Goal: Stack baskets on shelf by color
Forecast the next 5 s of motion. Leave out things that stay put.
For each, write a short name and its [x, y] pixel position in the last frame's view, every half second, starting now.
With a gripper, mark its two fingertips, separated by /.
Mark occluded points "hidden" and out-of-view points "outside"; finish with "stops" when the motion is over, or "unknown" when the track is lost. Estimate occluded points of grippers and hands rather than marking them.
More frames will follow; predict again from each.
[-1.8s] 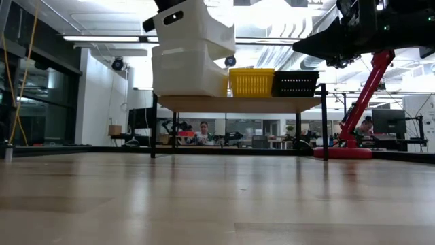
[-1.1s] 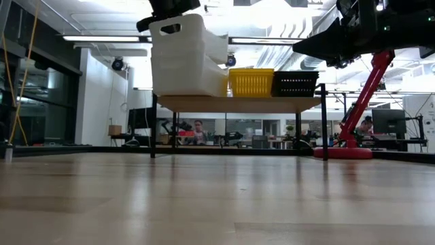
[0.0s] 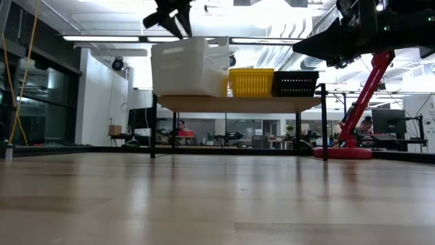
white plastic basket: [192, 63] [192, 63] [192, 63] [192, 63] [192, 63] [192, 63] [196, 62] [200, 61] stops
nested white plastic baskets: [189, 69] [189, 69] [189, 69] [189, 69] [189, 69] [189, 69] [193, 69] [198, 69] stops
robot's left gripper: [182, 41]/[189, 38] outside outside outside outside outside outside outside [129, 1]/outside stops
robot's right gripper: [292, 48]/[292, 48] [292, 43]/[292, 43] outside outside [213, 19]/[226, 23] [215, 32]/[230, 34] [217, 43]/[229, 45] [220, 38]/[221, 38] [212, 16]/[213, 16] [214, 43]/[224, 46] [217, 56]/[227, 58]

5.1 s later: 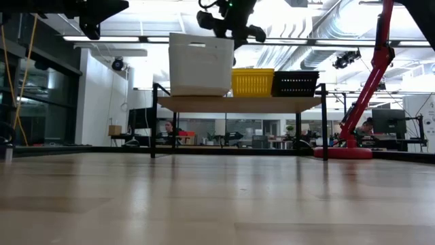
white plastic basket: [201, 61] [203, 52] [205, 19] [212, 16] [215, 23] [214, 30] [213, 38] [213, 37] [213, 37] [213, 37] [209, 40]
robot's left gripper: [129, 3]/outside [129, 3]/outside [129, 5]/outside [129, 5]/outside [129, 6]/outside [129, 6]/outside [131, 18]/[131, 8] [169, 41]/[171, 30] [207, 40]/[207, 40] [222, 70]/[222, 70] [205, 85]/[205, 85]
robot's right gripper: [217, 55]/[225, 57] [218, 47]/[218, 47] [215, 23]/[215, 23] [228, 29]/[228, 29] [227, 34]/[227, 34] [223, 46]/[223, 46] [223, 58]/[223, 58] stops

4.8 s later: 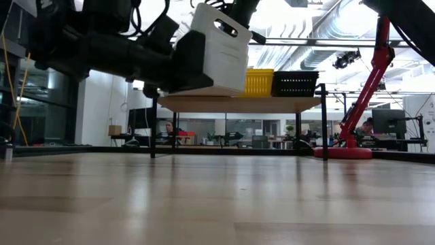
white plastic basket: [213, 37] [203, 45] [194, 52] [189, 51] [187, 56] [186, 59] [186, 59] [186, 59] [186, 59] [186, 56] [185, 49]
nested white plastic baskets: [203, 66] [198, 68] [192, 69] [188, 70] [186, 70] stops
yellow slotted basket: [251, 83] [251, 83] [250, 83] [244, 83] [240, 83] stops
black perforated basket: [295, 84] [295, 84] [294, 84] [287, 85] [283, 85] stops
wooden shelf with black frame: [239, 117] [239, 117] [237, 117] [231, 117] [227, 117] stops
robot's left gripper: [214, 83]/[214, 83] [189, 82]/[189, 82] [178, 84]/[178, 84] stops
robot's right gripper: [222, 58]/[222, 58] [221, 56]/[221, 56] [217, 51]/[217, 51] [213, 49]/[213, 49] [201, 38]/[207, 42] [197, 26]/[207, 33] [195, 12]/[197, 17] [195, 34]/[197, 35] [196, 39]/[197, 39] [194, 37]/[194, 37] [193, 23]/[193, 23]

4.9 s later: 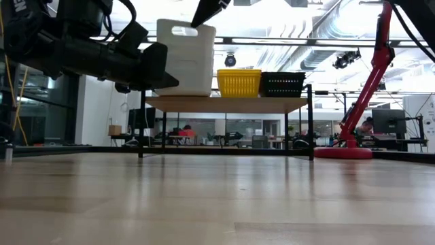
white plastic basket: [186, 48] [185, 53] [183, 57] [183, 59] [183, 60] [183, 60] [183, 60] [184, 62] [186, 64] [189, 64] [192, 63]
yellow slotted basket: [239, 83] [239, 83] [239, 83] [239, 83] [239, 83] [239, 83] [239, 83] [240, 83] [240, 83] [243, 83] [248, 82]
black perforated basket: [282, 85] [282, 85] [282, 85] [282, 85] [282, 85] [282, 85] [282, 85] [282, 85] [283, 85] [286, 85] [292, 84]
robot's left gripper: [178, 85]/[178, 85] [178, 87]/[178, 87] [178, 87]/[178, 87] [178, 86]/[178, 86] [162, 66]/[162, 66] [162, 61]/[162, 61] [165, 56]/[165, 56] [183, 70]/[183, 70] [183, 79]/[183, 79] [183, 82]/[183, 82] [179, 52]/[179, 52]
robot's right gripper: [194, 29]/[194, 29] [190, 17]/[190, 17] [191, 19]/[191, 19] [198, 14]/[201, 17] [219, 13]/[219, 18] [239, 23]/[239, 27] [295, 49]/[295, 53] [282, 14]/[281, 22] [280, 23]/[280, 29] stops

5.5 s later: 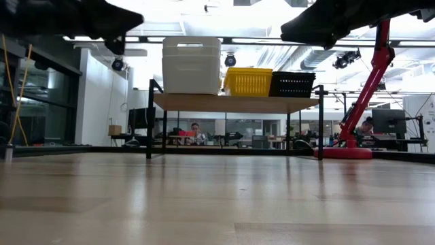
robot's left gripper: [145, 21]/[145, 21] [114, 17]/[114, 17] [103, 35]/[103, 35] [99, 25]/[99, 25] [101, 42]/[101, 42] [97, 38]/[97, 38] [99, 39]/[99, 39] [98, 39]/[98, 39] [98, 39]/[98, 39] [95, 43]/[95, 43] [94, 42]/[94, 42]
robot's right gripper: [281, 29]/[281, 36] [281, 29]/[281, 37] [281, 29]/[281, 36] [282, 29]/[281, 37] [314, 26]/[313, 27] [307, 39]/[307, 39] [323, 48]/[323, 48] [338, 45]/[338, 45] [338, 66]/[338, 66] [341, 54]/[341, 54] [340, 56]/[340, 56]

